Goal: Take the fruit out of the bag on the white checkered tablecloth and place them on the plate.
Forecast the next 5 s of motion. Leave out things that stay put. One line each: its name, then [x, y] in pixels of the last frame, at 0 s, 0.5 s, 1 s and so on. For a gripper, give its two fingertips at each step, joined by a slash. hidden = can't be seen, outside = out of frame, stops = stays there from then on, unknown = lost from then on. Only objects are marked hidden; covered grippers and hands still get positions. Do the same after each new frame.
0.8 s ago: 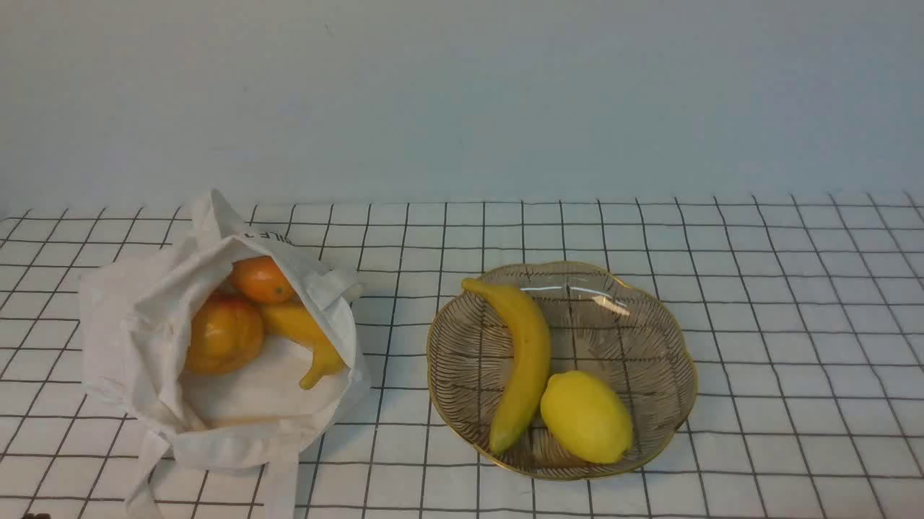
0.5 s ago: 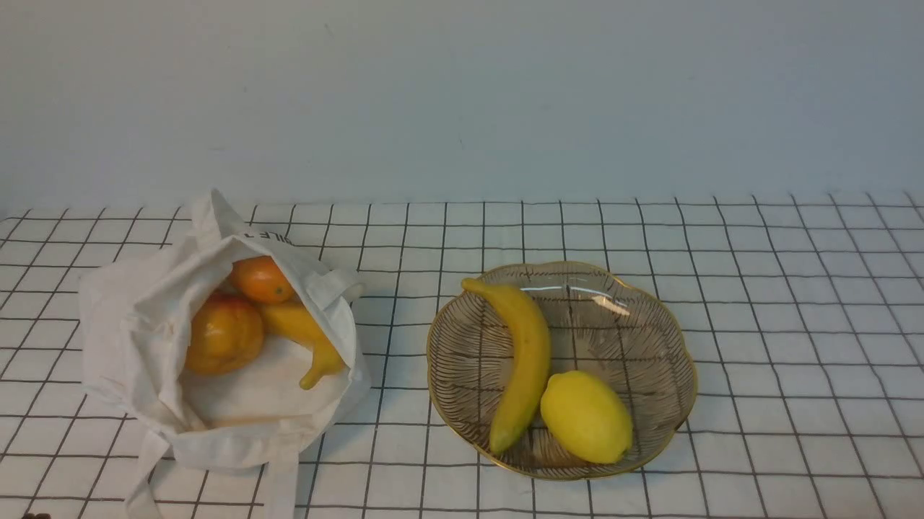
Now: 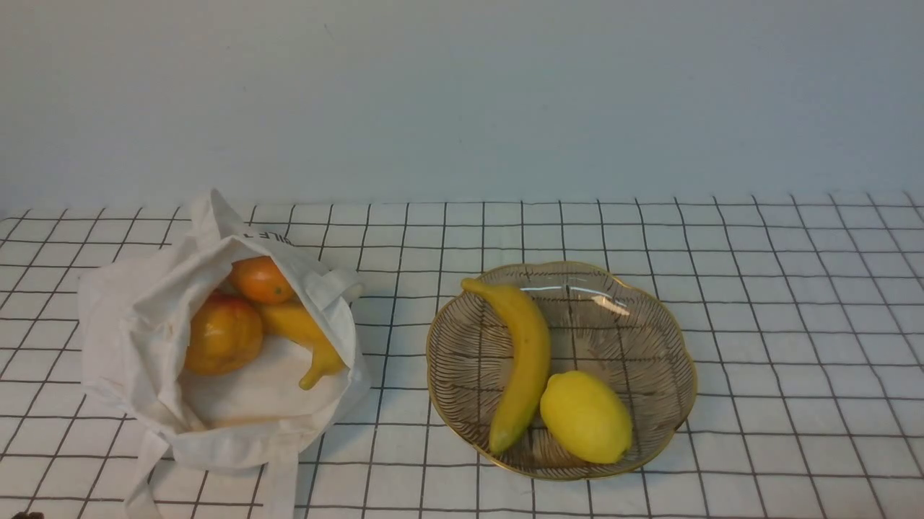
golden yellow banana: [300, 327] [300, 327] [300, 327] [300, 327] [300, 327] hidden [271, 360] [256, 350] [307, 311] [575, 243] [615, 294]
red-orange pear: [221, 334] [221, 334] [221, 334] [221, 334] [218, 335] [217, 336] [203, 369] [191, 397] stops
orange mango: [260, 278] [260, 278] [260, 278] [260, 278] [260, 278] [260, 278] [265, 292] [261, 307] hidden [258, 308] [258, 308]
robot's left gripper: outside outside [23, 396]/[23, 396] [244, 394]/[244, 394] [295, 362]/[316, 371] [300, 372]/[333, 385] [289, 386]/[299, 389] [237, 396]/[248, 400] [331, 377]/[343, 378] [586, 319]/[599, 325] [645, 364]/[669, 376]

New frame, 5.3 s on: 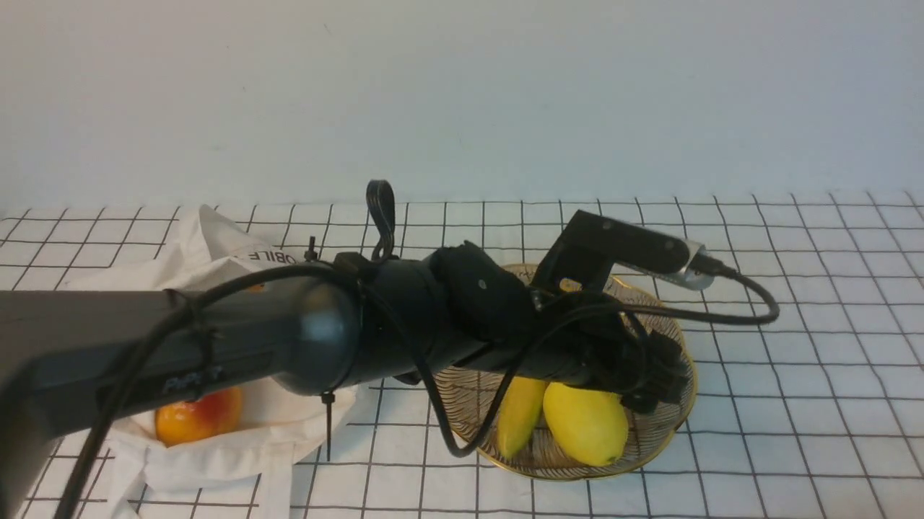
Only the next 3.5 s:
robot's left gripper: [619, 345]/[683, 375] [444, 158]/[444, 158] outside outside outside outside stops

